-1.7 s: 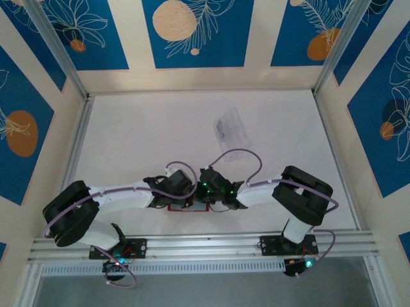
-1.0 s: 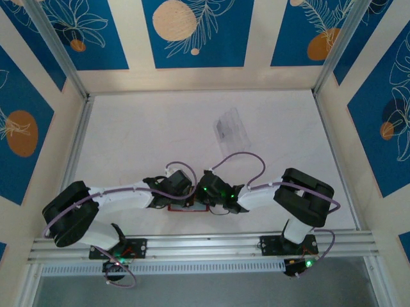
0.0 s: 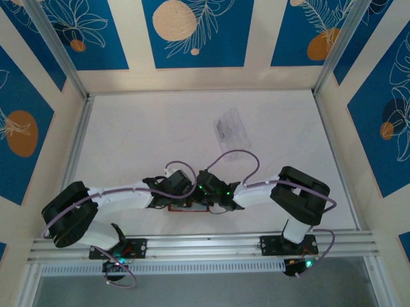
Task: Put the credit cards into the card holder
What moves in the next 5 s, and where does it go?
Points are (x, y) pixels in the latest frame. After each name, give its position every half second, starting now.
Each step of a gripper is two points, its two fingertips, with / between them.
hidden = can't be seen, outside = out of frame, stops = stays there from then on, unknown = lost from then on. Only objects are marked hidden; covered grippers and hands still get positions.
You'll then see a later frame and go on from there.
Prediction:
robot's left gripper: (174, 193)/(177, 194) (172, 196)/(176, 197) (168, 198)/(172, 199) (169, 200)/(172, 201) (169, 200)/(171, 201) (170, 199)/(173, 200) (173, 197)/(176, 197) (173, 197)/(176, 197) (173, 197)/(176, 197) (171, 196)/(177, 197) (167, 192)/(178, 194)
robot's right gripper: (188, 194)/(192, 195) (197, 197)/(200, 197) (196, 199)/(197, 199) (194, 200)/(195, 200) (189, 201)/(190, 201) (196, 194)/(196, 194) (202, 187)/(203, 187) (207, 186)/(208, 186) (198, 190)/(198, 190) (191, 189)/(192, 189) (185, 190)/(185, 190)

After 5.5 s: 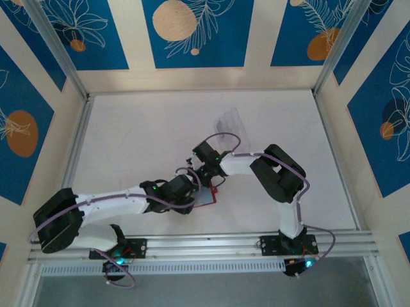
robot's left gripper: (176, 197)/(189, 203) (179, 196)/(194, 202) (177, 195)/(188, 199) (179, 191)/(189, 194) (173, 197)/(182, 200) (171, 196)/(180, 199) (177, 191)/(185, 193) (181, 191)/(186, 192) stops
robot's right gripper: (182, 189)/(183, 189) (182, 189)/(183, 189) (182, 189)/(183, 189) (180, 179)/(181, 179) (186, 159)/(187, 159) (196, 198)/(196, 198) (204, 201)/(205, 201) (210, 191)/(211, 191) (212, 148)/(218, 149) (217, 124)/(224, 124) (220, 124)/(226, 123)

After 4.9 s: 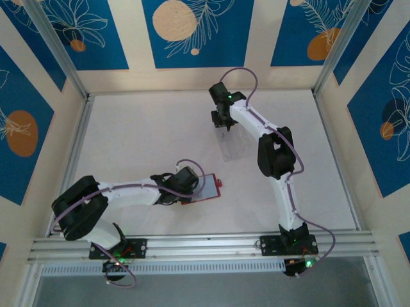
white patterned credit card: (222, 129) (221, 129) (220, 128) (211, 157) (202, 179) (200, 181) (201, 182) (202, 182) (201, 182) (201, 184) (199, 186)
robot's right gripper: (220, 124)/(226, 123) (220, 127)/(223, 127) (220, 126)/(221, 126) (212, 151)/(212, 151) (199, 175)/(199, 175) (196, 179)/(197, 179) (198, 179)/(199, 179) (201, 180)/(201, 180) (199, 180)/(200, 180) (200, 181)/(201, 181) (199, 184)/(199, 184)

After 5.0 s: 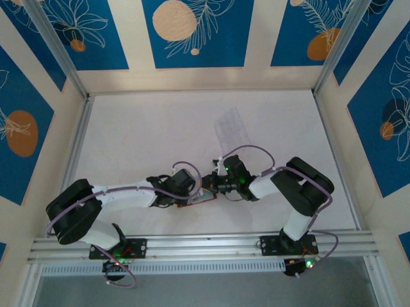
white patterned credit card: (199, 186) (201, 186) (202, 186) (202, 187) (202, 187) (200, 186) (199, 184) (198, 182) (198, 180) (197, 178) (197, 177)
robot's right gripper: (198, 184)/(199, 184) (202, 183)/(202, 183) (201, 184)/(202, 185) (204, 184)/(204, 184) (203, 184)/(203, 184) (201, 183)/(201, 184) (198, 180)/(198, 180) (198, 180)/(199, 180) (199, 176)/(199, 176) stops

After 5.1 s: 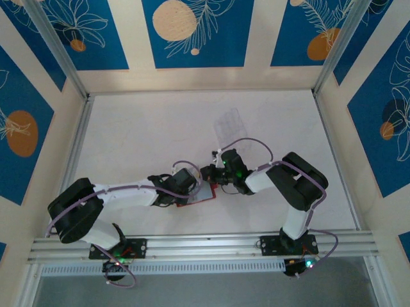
white patterned credit card: (197, 177) (195, 175) (197, 182) (199, 187) (197, 189) (193, 191) (190, 192) (188, 193) stops
robot's left gripper: (178, 193)/(183, 194) (178, 193)/(183, 194) (178, 193)/(183, 194) (178, 193)/(183, 194) (178, 193)/(183, 194) (178, 193)/(183, 194) (174, 191)/(179, 192) (170, 197)/(170, 197) stops
robot's right gripper: (198, 174)/(199, 174) (197, 173)/(197, 173) (199, 183)/(200, 183) (198, 184)/(199, 184) (199, 188)/(200, 188) (192, 188)/(193, 188) (190, 188)/(190, 188) (189, 188)/(190, 188) (187, 189)/(187, 189) (190, 191)/(195, 191) (193, 184)/(193, 184)

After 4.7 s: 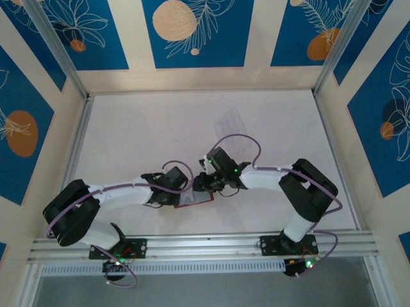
red card holder: (193, 193) (193, 193) (193, 193) (193, 193) (193, 193) (193, 193) (195, 192) (199, 191) (199, 190) (190, 191) (184, 195)
robot's left gripper: (171, 197)/(171, 197) (171, 197)/(171, 197) (171, 198)/(171, 198) (171, 198)/(171, 198) (171, 197)/(171, 197) (171, 197)/(171, 197) (171, 197)/(171, 197) (181, 191)/(182, 191) (182, 184)/(184, 184) (166, 199)/(169, 198) (168, 201)/(170, 200)
robot's right gripper: (192, 188)/(197, 188) (195, 190)/(195, 190) (191, 192)/(191, 192) (193, 186)/(194, 186) (209, 183)/(217, 181) (207, 189)/(216, 186) (208, 188)/(216, 186) (221, 184)/(221, 184) (218, 180)/(219, 180) (197, 173)/(198, 173) (180, 190)/(180, 190)

